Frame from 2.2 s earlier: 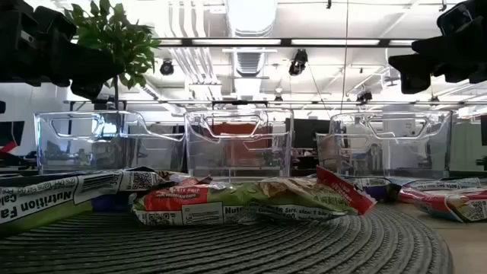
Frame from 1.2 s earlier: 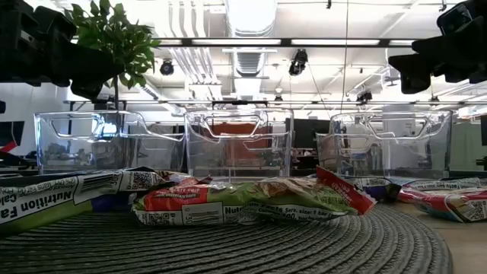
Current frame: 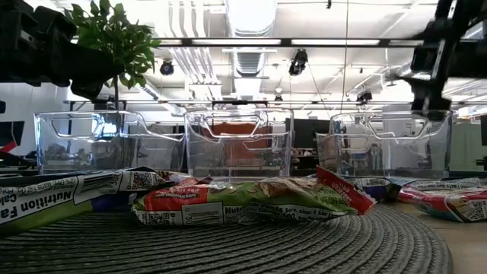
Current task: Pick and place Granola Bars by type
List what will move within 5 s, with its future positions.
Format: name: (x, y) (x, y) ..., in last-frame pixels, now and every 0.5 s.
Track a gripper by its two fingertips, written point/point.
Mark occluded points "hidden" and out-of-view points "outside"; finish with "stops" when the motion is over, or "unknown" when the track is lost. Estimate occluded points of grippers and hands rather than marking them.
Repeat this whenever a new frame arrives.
blue granola bar: hidden hidden hidden hidden hidden hidden hidden hidden (401, 77) (358, 158) (361, 169)
robot's right gripper: (388, 39)/(382, 67) outside outside/(397, 25) outside outside outside outside outside (385, 76)/(393, 78) (355, 116)/(374, 120) (342, 91)/(365, 99)

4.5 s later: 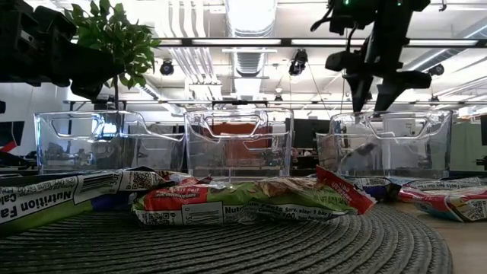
blue granola bar: (358, 158) (361, 169) (362, 174) stops
robot's left gripper: (118, 68)/(109, 60) (118, 68)/(109, 60) (120, 67)/(111, 62) (119, 53)/(114, 32) (125, 55)/(121, 35) (120, 12)/outside (144, 16)/outside (122, 48)/(129, 28) (74, 77)/(90, 59) outside outside
robot's right gripper: (355, 116)/(374, 120) (342, 91)/(365, 99) (352, 67)/(373, 81) (351, 63)/(372, 78) (350, 63)/(370, 78) (351, 63)/(370, 79) (350, 64)/(370, 79) (353, 65)/(374, 81) (357, 75)/(378, 89) (359, 81)/(380, 94) (359, 81)/(379, 94)

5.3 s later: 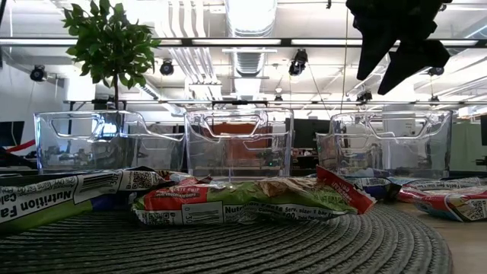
robot's left gripper: outside outside outside outside (99, 46)/(104, 45) (124, 105)/(128, 105) (121, 99)/(131, 98) (129, 24)/(137, 7) outside (46, 57)/(55, 34) (50, 30)/outside
robot's right gripper: (359, 81)/(379, 94) (360, 82)/(379, 95) (363, 87)/(382, 99) (351, 76)/(369, 89) (347, 69)/(363, 82) (349, 69)/(367, 83) (350, 70)/(368, 84) (358, 75)/(375, 89) (367, 20)/(371, 54) (383, 9)/(384, 49) outside

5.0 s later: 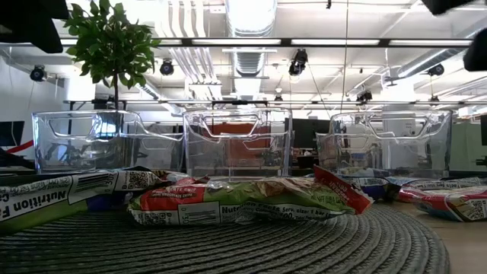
pink and blue granola bar: (452, 203) (452, 203) (452, 203) (442, 166) (432, 129) (422, 91) (312, 80) (245, 96) (244, 153) (243, 175) (243, 175)
robot's left gripper: (50, 30)/outside (60, 31)/(65, 1) (59, 33)/(65, 4) (63, 31)/(69, 1) (65, 30)/(71, 1) (66, 30)/(72, 0) (72, 24)/outside (73, 15)/outside (72, 16)/outside (78, 33)/(94, 7) outside
robot's right gripper: outside outside outside outside/(484, 199) outside (431, 95)/(417, 100) (245, 40)/(251, 50) (237, 84)/(248, 97) (261, 36)/(275, 56) (345, 33)/(355, 46) (352, 40)/(362, 53)

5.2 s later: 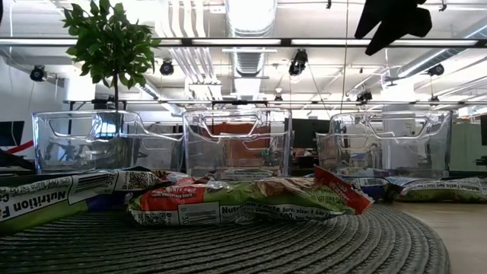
pink and white granola bar: hidden hidden hidden hidden hidden hidden (55, 110) (160, 54) (219, 102) (229, 131) (239, 158)
robot's left gripper: outside outside outside outside outside outside (35, 105)/(43, 102) (211, 27)/(214, 22) (229, 98)/(233, 95) (235, 73)/(246, 56) (152, 23)/outside
robot's right gripper: (357, 40)/(366, 55) (368, 52)/(379, 67) (370, 58)/(381, 72) (379, 76)/(389, 86) (378, 80)/(389, 90) (378, 80)/(389, 90) (371, 73)/(382, 83) (362, 41)/(373, 58) (361, 48)/(373, 64) (362, 55)/(374, 70) (369, 41)/(375, 61)

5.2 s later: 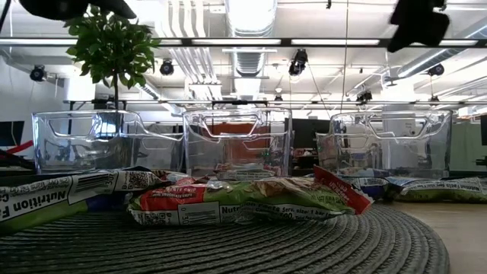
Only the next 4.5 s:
granola bar with white label: hidden hidden hidden hidden hidden (479, 61) (367, 11) (318, 2) (304, 1) (293, 1)
robot's left gripper: (136, 5)/outside (136, 3)/outside (137, 4)/outside (133, 4)/outside (131, 4)/outside outside outside outside outside (286, 2)/outside
robot's right gripper: (393, 26)/(390, 51) outside outside outside outside outside (349, 11)/(353, 20) outside outside outside

